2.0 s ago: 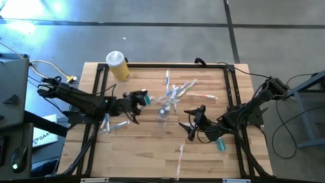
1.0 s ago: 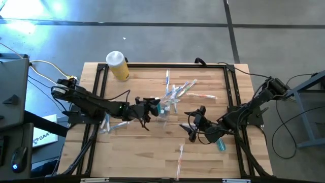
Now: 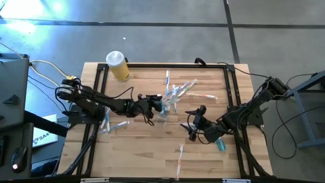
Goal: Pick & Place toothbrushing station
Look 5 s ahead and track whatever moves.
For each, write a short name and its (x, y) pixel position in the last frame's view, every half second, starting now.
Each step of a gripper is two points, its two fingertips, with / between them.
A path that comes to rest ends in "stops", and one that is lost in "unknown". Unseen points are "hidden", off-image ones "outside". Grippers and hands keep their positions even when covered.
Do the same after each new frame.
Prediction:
teal mouthwash bottle: (160, 104) (160, 106) (160, 108) (160, 109) hidden (160, 111) stops
robot's left gripper: (162, 96)/(160, 96) (163, 97)/(161, 96) (166, 99)/(161, 97) (167, 95)/(162, 94) (162, 82)/(160, 85) (160, 82)/(160, 85) (170, 114)/(170, 119) (186, 124)/(185, 129) (195, 127)/(194, 132) (193, 124)/(193, 129) (192, 123)/(192, 128)
robot's right gripper: (180, 124)/(185, 112) (180, 123)/(185, 112) (181, 123)/(185, 112) (181, 123)/(185, 112) (185, 142)/(184, 130) (192, 152)/(190, 141) (200, 158)/(197, 147) (209, 166)/(207, 156) (215, 170)/(213, 159) stops

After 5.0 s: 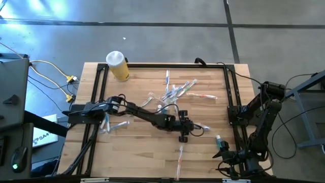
wrapped blue toothbrush: (195, 126) (194, 126) (194, 129) (186, 119) (173, 112) (152, 95) (164, 108) (170, 115) (166, 115) (165, 116) (168, 115)
robot's left gripper: (192, 123)/(192, 128) (187, 122)/(187, 126) (188, 129)/(188, 130) (177, 120)/(177, 120) (164, 115)/(164, 115) (143, 98)/(143, 98) (160, 115)/(160, 115) (167, 117)/(167, 117) (162, 118)/(162, 118) (160, 119)/(160, 119) (165, 119)/(165, 119)
robot's right gripper: (216, 169)/(214, 158) (216, 169)/(213, 158) (215, 168)/(212, 157) (215, 167)/(212, 156) (214, 166)/(211, 155) (212, 161)/(210, 150) (211, 159)/(209, 148) (210, 158)/(208, 147) (210, 159)/(209, 148) (209, 158)/(208, 147) (208, 157)/(207, 146)

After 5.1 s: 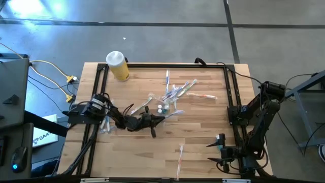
clear plastic holder: (163, 114) (163, 114) (164, 114) (164, 114) (164, 114) (164, 114) (164, 114) (164, 114) (164, 115) (163, 118) (163, 121)
robot's left gripper: (165, 118)/(165, 118) (165, 118)/(165, 118) (165, 118)/(165, 119) (164, 116)/(166, 121) (164, 116)/(165, 122) (160, 116)/(162, 122) (157, 121)/(158, 128) (153, 122)/(154, 129) stops
robot's right gripper: (208, 157)/(207, 147) (208, 157)/(207, 147) (208, 157)/(207, 146) (208, 157)/(207, 146) (202, 148)/(204, 138) (192, 124)/(197, 117) (181, 115)/(185, 108) (176, 112)/(179, 104) (174, 110)/(176, 103) (175, 111)/(175, 110) (172, 120)/(172, 120)

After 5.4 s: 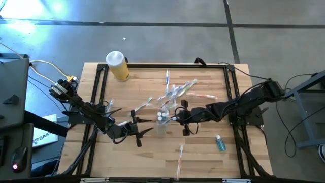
wrapped blue toothbrush: (171, 119) hidden hidden hidden hidden (167, 128) stops
robot's right gripper: (171, 119)/(171, 119) (171, 117)/(171, 116) (164, 120)/(164, 120) (162, 122)/(161, 120) (161, 127)/(160, 117) (178, 130)/(178, 119) (207, 130)/(214, 122) (214, 136)/(221, 130) (213, 139)/(220, 135) (216, 138)/(222, 135) (217, 136)/(219, 134)

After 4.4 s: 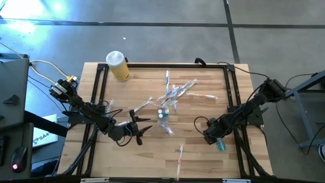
teal mouthwash bottle: (220, 143) (222, 143) (217, 138) (196, 123) (180, 120) (171, 115) (169, 111) (167, 110) (165, 112) (163, 117) (162, 119)
robot's right gripper: (215, 139)/(222, 134) (218, 136)/(219, 135) (210, 134)/(211, 132) (189, 120)/(190, 117) (172, 121)/(172, 118) (163, 117)/(163, 114) (162, 113)/(162, 110) (161, 112)/(161, 109) (160, 113)/(160, 110) (161, 118)/(162, 106) (168, 126)/(168, 113)

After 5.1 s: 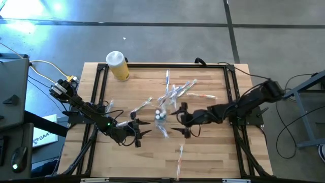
wrapped orange toothbrush: (202, 96) (202, 96) hidden (202, 96) (202, 97) (201, 104) (199, 119) (195, 126) (193, 128) (192, 127) (190, 127)
robot's left gripper: (151, 124)/(152, 130) (151, 122)/(152, 128) (153, 121)/(154, 127) (153, 121)/(154, 127) (154, 121)/(155, 127) (155, 126)/(155, 132) (157, 125)/(157, 132) (165, 129)/(165, 136) (178, 129)/(179, 136) (183, 129)/(182, 136) (183, 131)/(182, 134)
robot's right gripper: (171, 128)/(170, 115) (185, 114)/(189, 104) (192, 101)/(197, 92) (194, 102)/(199, 93) (195, 101)/(197, 97) (198, 101)/(198, 101) (191, 117)/(191, 117) (186, 136)/(186, 136) (182, 139)/(182, 139) (180, 135)/(180, 135) (178, 132)/(178, 132)

